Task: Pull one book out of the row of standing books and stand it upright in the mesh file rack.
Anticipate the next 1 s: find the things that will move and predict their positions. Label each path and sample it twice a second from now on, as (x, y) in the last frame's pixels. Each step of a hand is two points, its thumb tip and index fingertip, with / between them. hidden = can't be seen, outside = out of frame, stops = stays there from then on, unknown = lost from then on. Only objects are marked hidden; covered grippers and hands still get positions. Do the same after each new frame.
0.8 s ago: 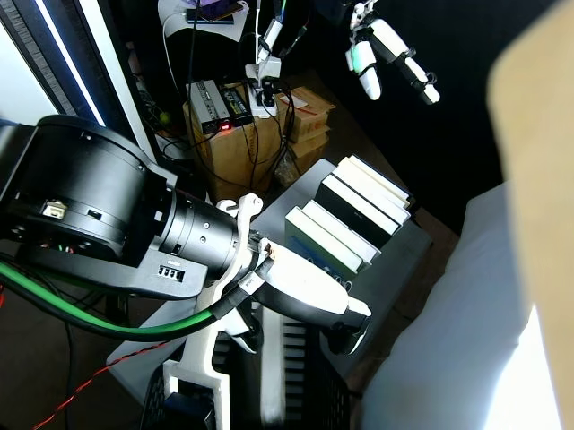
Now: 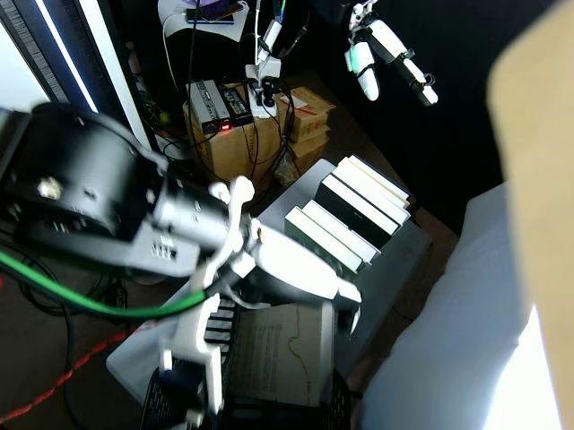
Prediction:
left robot hand: (244, 297) (274, 217) (231, 185)
right robot hand: (373, 98)/(433, 102) (375, 95)/(451, 102) (356, 76)/(452, 99)

